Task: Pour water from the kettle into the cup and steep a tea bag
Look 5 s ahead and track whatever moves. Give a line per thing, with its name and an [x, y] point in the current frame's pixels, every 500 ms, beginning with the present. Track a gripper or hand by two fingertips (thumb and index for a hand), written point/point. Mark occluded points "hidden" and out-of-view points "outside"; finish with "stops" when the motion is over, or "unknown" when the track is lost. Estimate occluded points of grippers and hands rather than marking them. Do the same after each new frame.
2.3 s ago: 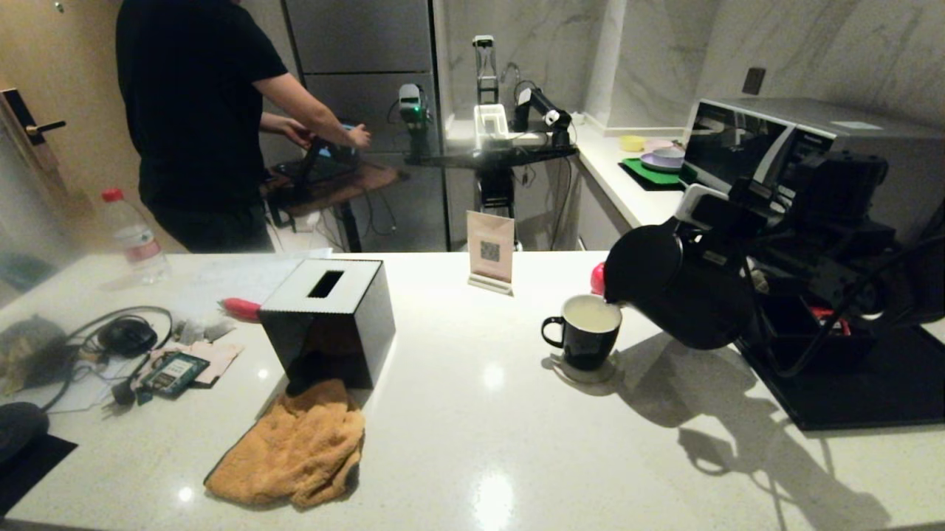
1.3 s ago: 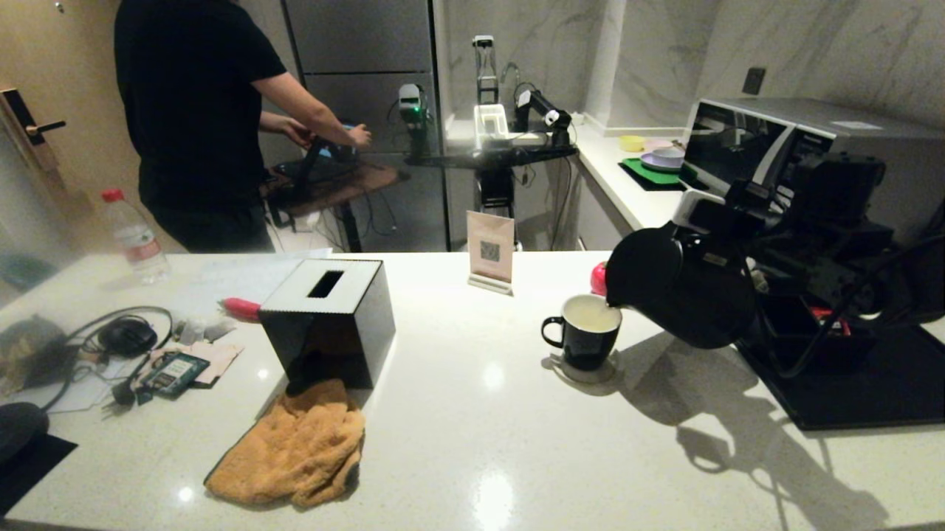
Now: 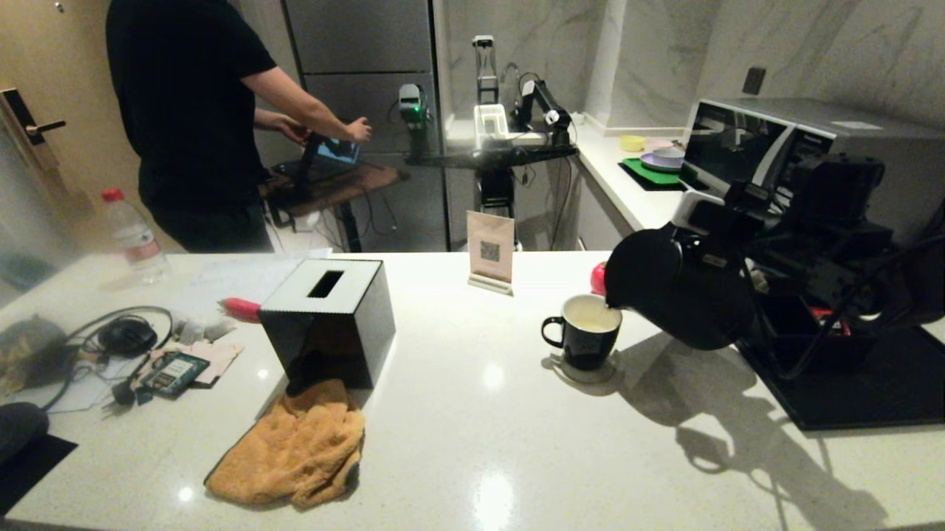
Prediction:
black kettle: [682, 286] [681, 288] [684, 287] [688, 285] [698, 282] [728, 273] [773, 264] [831, 257] [898, 262] hidden hidden
hand on the left: [303, 131]/[307, 143] [307, 131]/[310, 143] [311, 132]/[313, 144] [316, 133]/[315, 145] [319, 135]/[318, 146] [317, 134]/[317, 146] [308, 130]/[309, 142] [296, 128]/[298, 140] [284, 127]/[288, 139] stops
hand on the right: [360, 130]/[369, 124] [369, 133]/[379, 125] [371, 134]/[381, 127] [372, 136]/[383, 129] [374, 138]/[384, 130] [373, 137]/[383, 129] [367, 130]/[377, 123] [357, 122]/[367, 114] [347, 112]/[356, 104] [335, 106]/[340, 95] [330, 111]/[334, 100]
robot's right gripper: [681, 209]/[689, 195] [681, 211]/[690, 197] [683, 207]/[693, 194] [692, 213]/[703, 200] [716, 203]/[729, 191] [763, 200]/[780, 190] [821, 192]/[841, 185] [897, 189]/[920, 184] outside outside outside

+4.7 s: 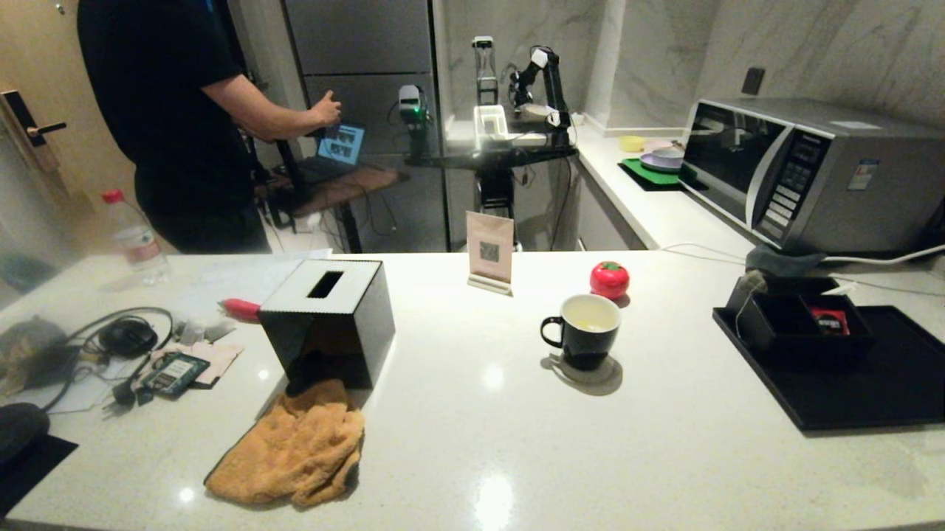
black kettle: hidden hidden [942, 322] [929, 309] [925, 307] [921, 305] stops
hand on the right: [328, 103]/[331, 91] [331, 118]/[337, 107] [337, 131]/[344, 121] [340, 135]/[348, 128] [334, 123]/[341, 114] [327, 111]/[333, 100] [317, 99]/[322, 86] [305, 109]/[310, 98] [303, 133]/[310, 126] [305, 147]/[314, 144] [299, 166]/[308, 169]

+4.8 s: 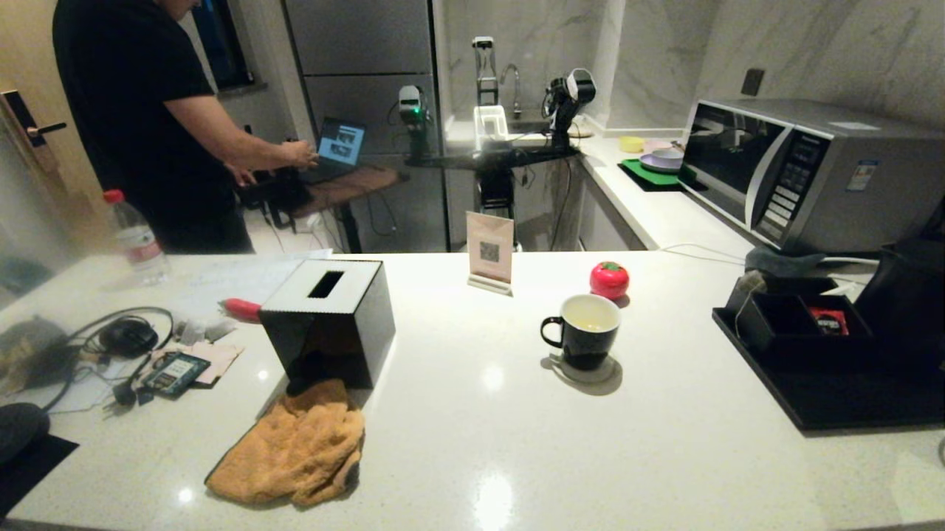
hand on the left: [278, 146]/[288, 148] [278, 144]/[289, 145] [278, 142]/[291, 142] [274, 145]/[288, 146] [224, 209]/[230, 221] [205, 240]/[216, 247] [179, 227]/[183, 241] [171, 227]/[172, 241] [166, 228]/[165, 242] [162, 227]/[158, 242] [150, 216]/[141, 225]
hand on the right: [307, 153]/[317, 155] [286, 184]/[295, 189] [266, 215]/[272, 223] [245, 243]/[250, 255] [226, 243]/[230, 256] [216, 243]/[224, 253] [179, 230]/[192, 242] [169, 231]/[183, 242] [164, 234]/[177, 244] [158, 234]/[171, 243] [149, 230]/[162, 237]
robot's right gripper: outside outside outside outside outside outside outside outside [897, 415]/[899, 415] [864, 438]/[866, 438] [866, 475]/[868, 475]

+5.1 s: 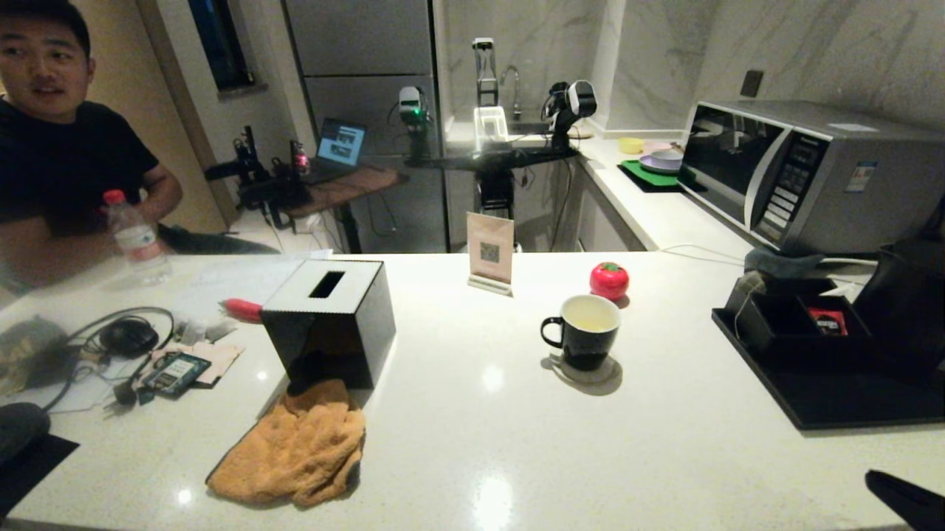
red hand tool: [248, 311] [248, 311] [247, 304] [246, 296] [240, 286] [206, 259] [171, 233] [141, 208] [143, 190] [145, 172] hidden
hand on the left: [148, 214]/[139, 223] [148, 214]/[139, 223] [174, 232]/[172, 238] [202, 251]/[208, 255] [223, 264]/[235, 267] [198, 244]/[205, 249] [174, 223]/[174, 231] [149, 200]/[146, 211] [158, 183]/[152, 196] [146, 168]/[144, 160] [180, 201]/[192, 207]
hand on the right: [148, 230]/[161, 236] [148, 230]/[161, 236] [151, 233]/[165, 240] [154, 236]/[169, 244] [158, 239]/[174, 248] [165, 237]/[183, 247] [173, 236]/[192, 246] [174, 236]/[193, 246] [173, 237]/[191, 248] [171, 237]/[189, 248] [166, 239]/[182, 249]
robot's right gripper: [866, 479]/[868, 478] [881, 507]/[883, 506] [897, 459]/[899, 459] [889, 414]/[891, 414] [895, 332]/[897, 332] [887, 257]/[890, 257] [869, 230]/[871, 230] [849, 214]/[851, 214] [830, 231]/[832, 231] [787, 244]/[832, 240] [754, 232]/[812, 227]

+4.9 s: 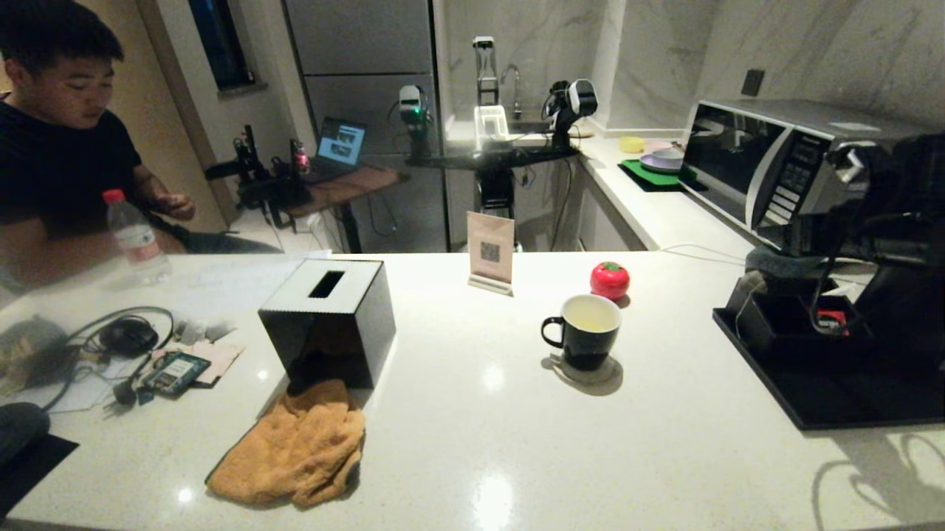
hand on the left: [179, 199]/[191, 205] [189, 212]/[202, 215] [189, 212]/[202, 217] [197, 192]/[211, 195] [205, 171]/[219, 173] [240, 167]/[255, 169] [257, 173]/[271, 175] [262, 174]/[275, 176] [263, 173]/[275, 174] [263, 174]/[275, 175] outside
robot's right gripper: [758, 231]/[815, 226] [740, 252]/[801, 248] [738, 266]/[802, 262] [736, 264]/[801, 261] [728, 266]/[793, 262] [727, 267]/[792, 264] [728, 273]/[794, 271] stops

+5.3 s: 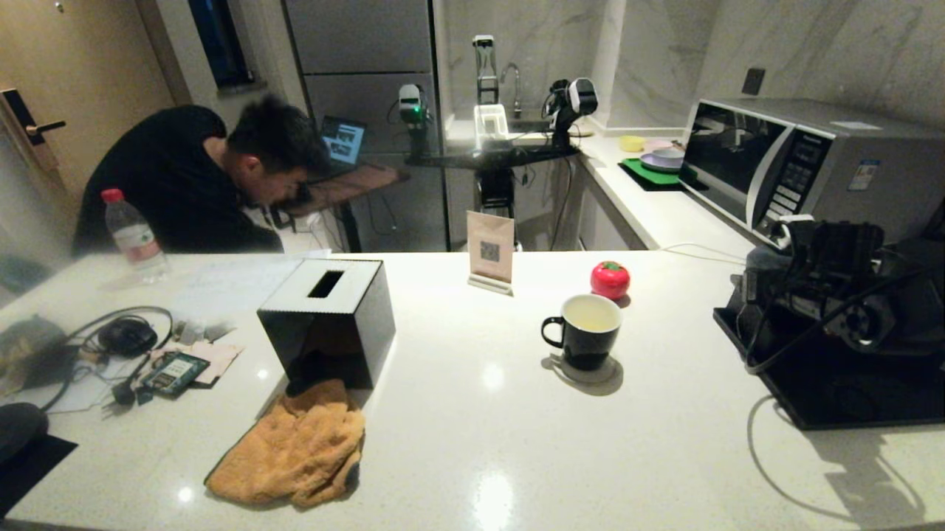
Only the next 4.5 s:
tea bag with green tag: [754, 282] [754, 281] [753, 281] [755, 280] [762, 279] [767, 281] [772, 275] [776, 272] [771, 276] [766, 279]
red hand tool: hidden hidden hidden hidden [292, 246] [191, 172] [170, 165] [166, 171] [157, 170] [149, 170]
hand on the left: outside outside outside outside [260, 173]/[273, 174] [180, 153]/[193, 150] [168, 154]/[177, 150] [167, 158]/[177, 154] [169, 162]/[179, 158] [170, 165]/[180, 161]
hand on the right: outside outside outside outside [278, 245]/[292, 251] [181, 173]/[185, 162] [158, 169]/[160, 156] [155, 174]/[157, 161] [155, 177]/[163, 168] [155, 178]/[168, 173]
robot's right gripper: [733, 276]/[783, 275] [759, 273]/[761, 273] [760, 268]/[762, 268] [765, 263]/[767, 263] [772, 262]/[774, 262] [774, 260]/[775, 260] [778, 257]/[779, 257] [779, 249]/[781, 249] [776, 251]/[778, 251] [762, 252]/[764, 251]

